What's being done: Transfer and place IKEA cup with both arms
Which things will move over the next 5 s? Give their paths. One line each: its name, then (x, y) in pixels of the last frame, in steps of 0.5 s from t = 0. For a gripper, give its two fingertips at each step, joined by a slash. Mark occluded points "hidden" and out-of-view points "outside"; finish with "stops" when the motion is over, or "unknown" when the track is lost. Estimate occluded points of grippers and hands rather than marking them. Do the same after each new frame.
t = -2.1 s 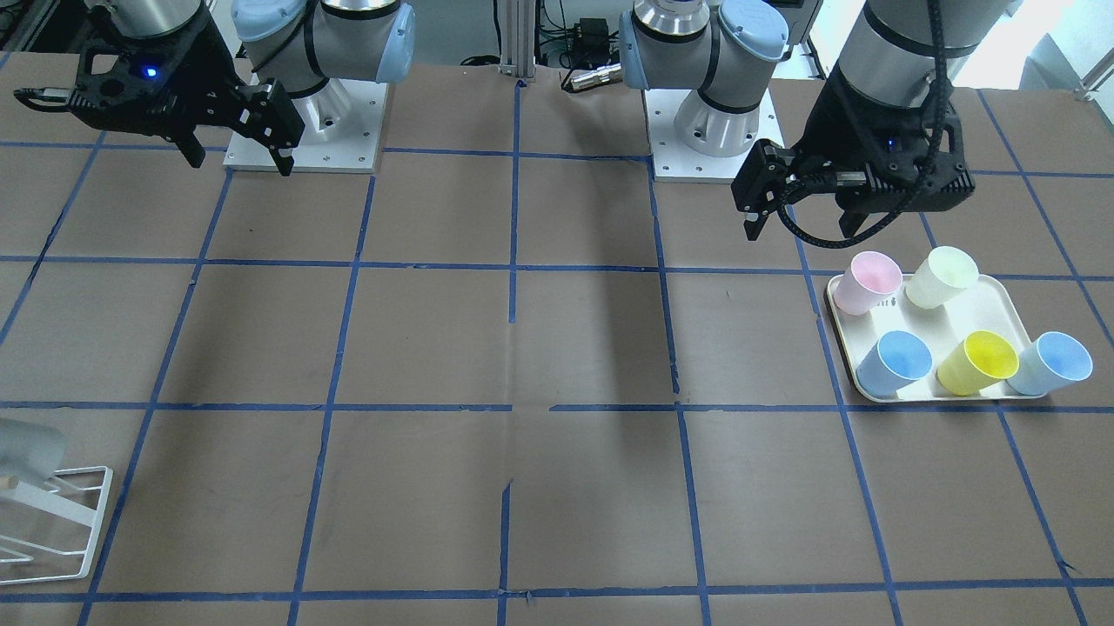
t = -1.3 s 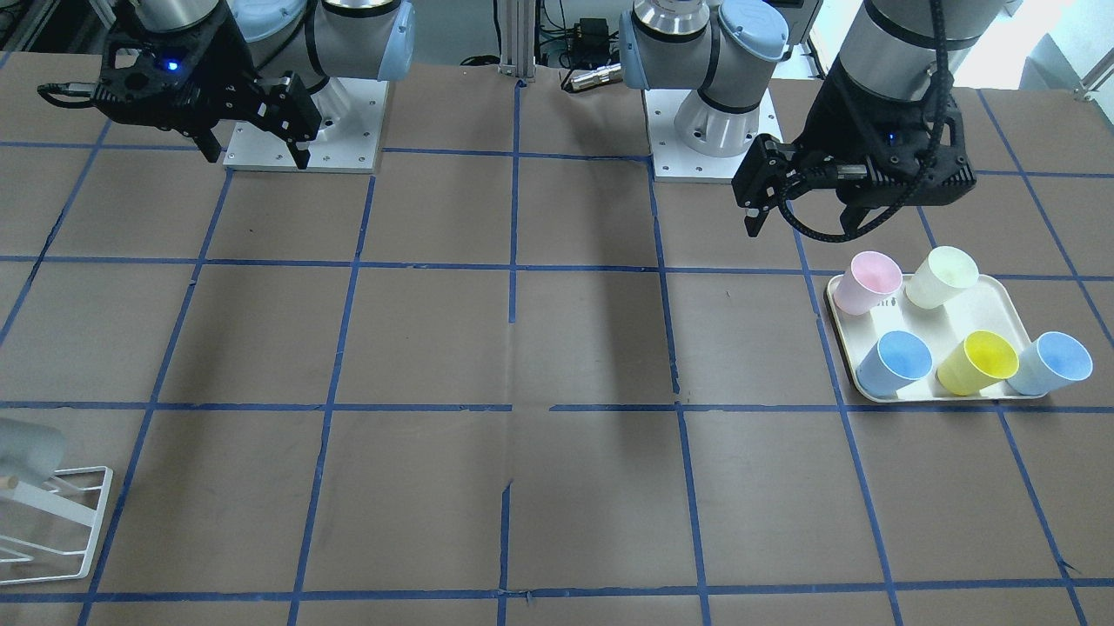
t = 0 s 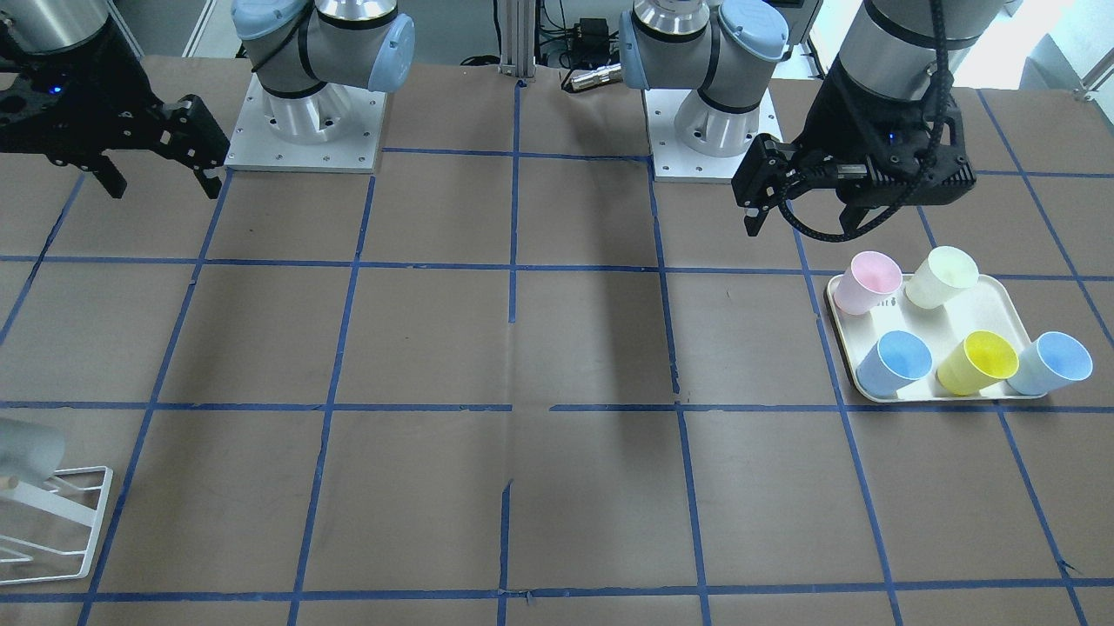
robot's right gripper: (212, 193)/(125, 192) (141, 228)/(46, 237) (77, 268)/outside (36, 320)/outside (15, 367)/outside (25, 393)/outside (24, 410)/outside (33, 416)/outside (40, 419)/outside (39, 420)/outside (32, 423)/outside

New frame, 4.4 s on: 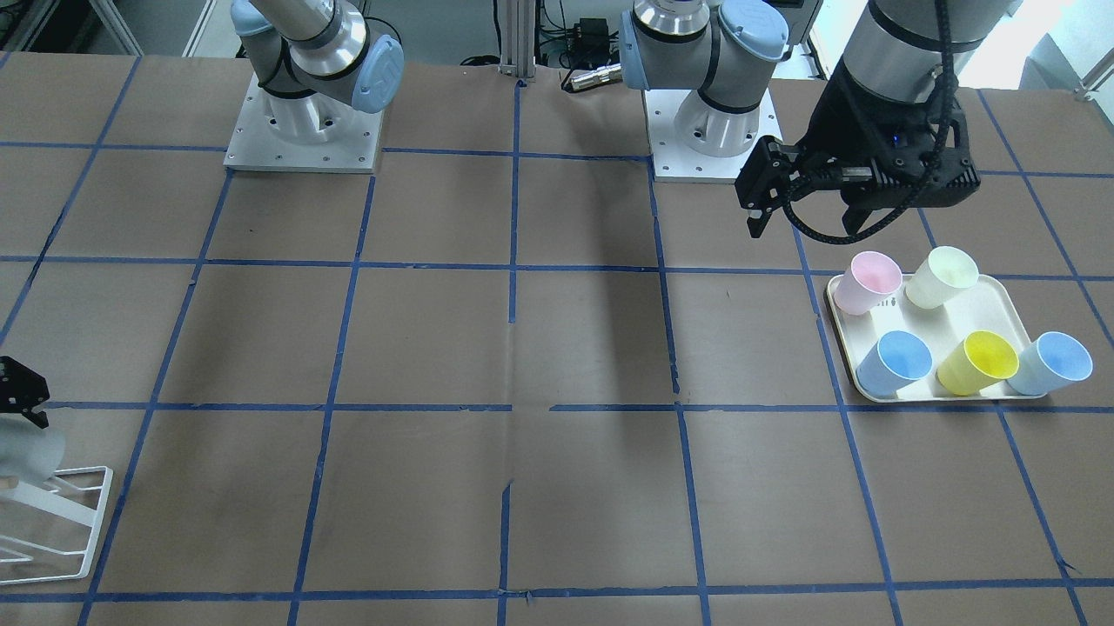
light grey plastic cup: (24, 450) (23, 451) (22, 452) (13, 443) (7, 417) (21, 376) (53, 335) (243, 299) (407, 244) (505, 176) (533, 149)
robot's left gripper: (842, 229)/(756, 232) (842, 229)/(756, 231) (842, 228)/(756, 231) (843, 228)/(756, 230) (843, 228)/(756, 230) (843, 227)/(756, 230) (836, 224)/(750, 225) (795, 221)/(717, 215) (759, 224)/(718, 208) (688, 247)/(686, 225) (653, 220)/(651, 177)
robot's right gripper: (40, 419)/outside (35, 421)/outside (29, 422)/outside (6, 418)/outside outside outside (47, 301)/outside (260, 276)/(203, 302) (423, 213)/(377, 249) (506, 123)/(479, 177) (520, 118)/(510, 166)

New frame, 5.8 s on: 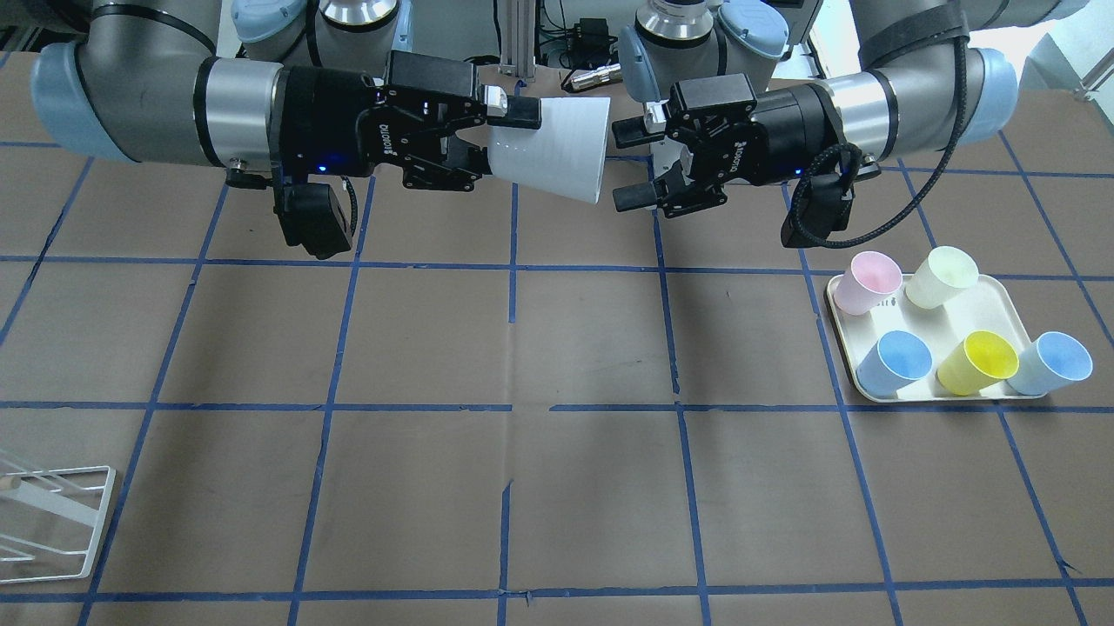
light grey plastic cup: (552, 148) (563, 143) (574, 138) (576, 137) (576, 137) (576, 127) (602, 147) (668, 212) (790, 239) (885, 244) (943, 246)
robot's left gripper: (611, 198)/(610, 139) (600, 204)/(602, 147) (581, 184)/(581, 139) (577, 171)/(576, 150) (578, 162)/(578, 158) (578, 158)/(578, 154) (587, 164)/(587, 161) (667, 225)/(665, 223) (817, 260)/(814, 259) (970, 238)/(967, 237) (1055, 218)/(1053, 217)
robot's right gripper: (537, 116)/(528, 159) (556, 106)/(546, 150) (561, 106)/(550, 149) (561, 111)/(551, 153) (561, 113)/(551, 153) (550, 107)/(539, 160) (492, 137)/(492, 181) (414, 192)/(408, 220) (383, 197)/(341, 209) (315, 191)/(248, 190) (302, 194)/(221, 185)

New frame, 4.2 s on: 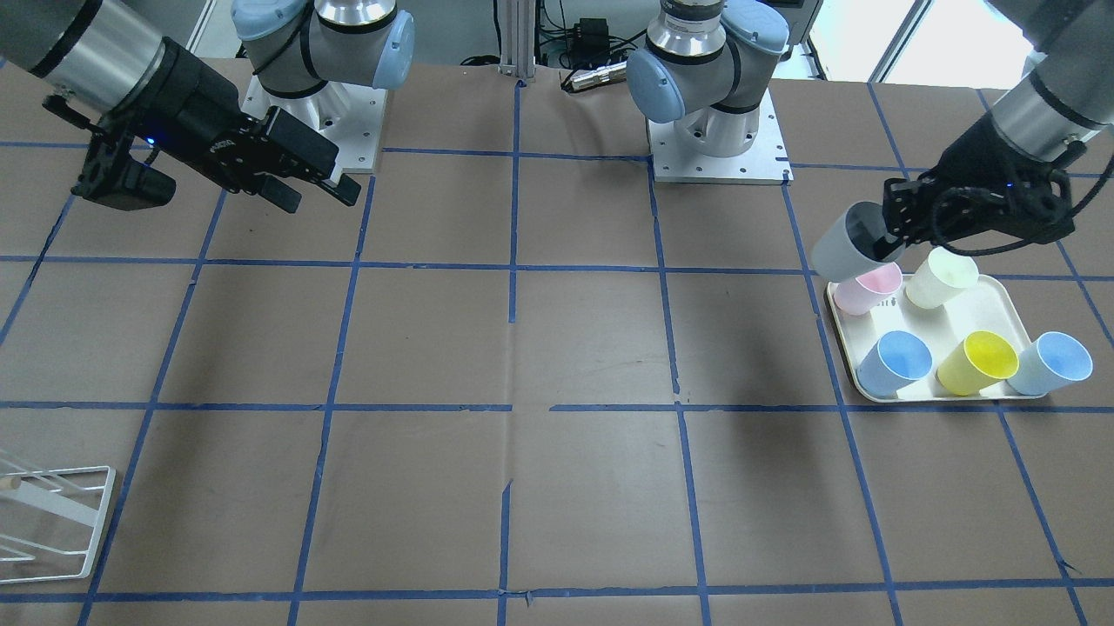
light grey plastic cup: (851, 243) (909, 245) (967, 247) (1025, 248) (1025, 256) (1019, 264) (1012, 272) stops
robot's left gripper: (880, 255)/(877, 254) (1022, 226)/(1019, 225) (1059, 224)/(1057, 223) (1057, 255)/(1055, 254) (1046, 272)/(1044, 271) (1037, 280)/(1035, 279) (1032, 284)/(1030, 283) (1035, 285)/(1033, 284) (1033, 289)/(1031, 288) (1030, 290)/(1028, 289) (1062, 292)/(1024, 277)
robot's right gripper: (353, 197)/(299, 203) (300, 192)/(224, 185) (306, 205)/(226, 195) (303, 215)/(223, 205) (301, 203)/(220, 194) (301, 200)/(220, 191) (302, 201)/(220, 192) (301, 201)/(219, 192) (300, 199)/(219, 190) (303, 182)/(220, 175) (301, 174)/(217, 170)

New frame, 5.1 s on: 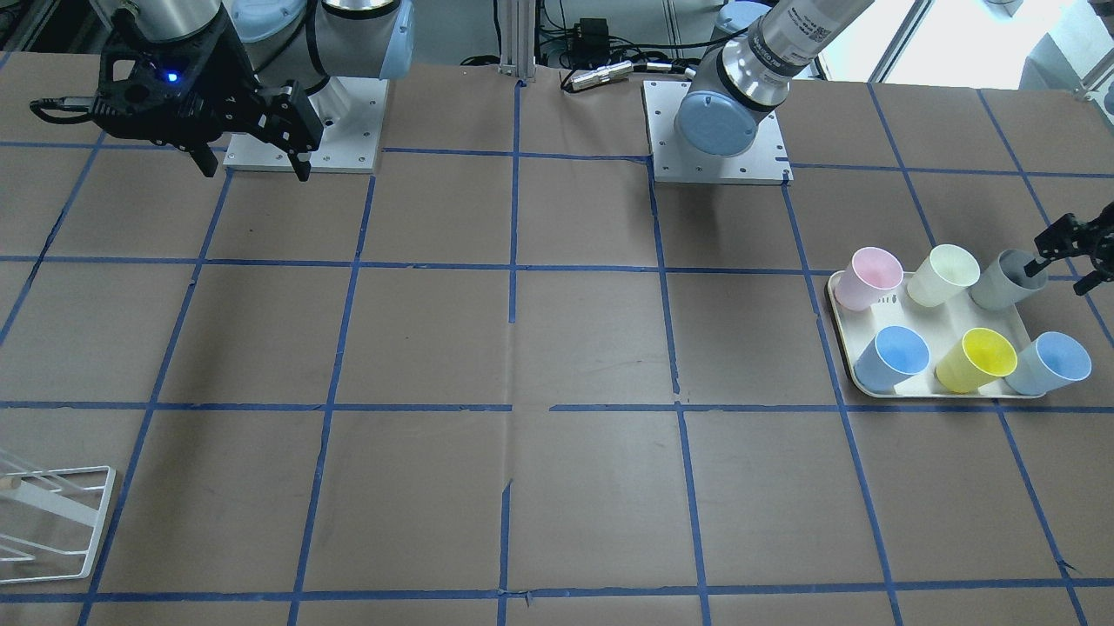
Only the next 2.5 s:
robot's left gripper: (1072, 292)/(1029, 275) outside/(1070, 240) (1077, 225)/(1005, 210) (899, 197)/(818, 199) (773, 207)/(690, 205) (816, 215)/(731, 213)

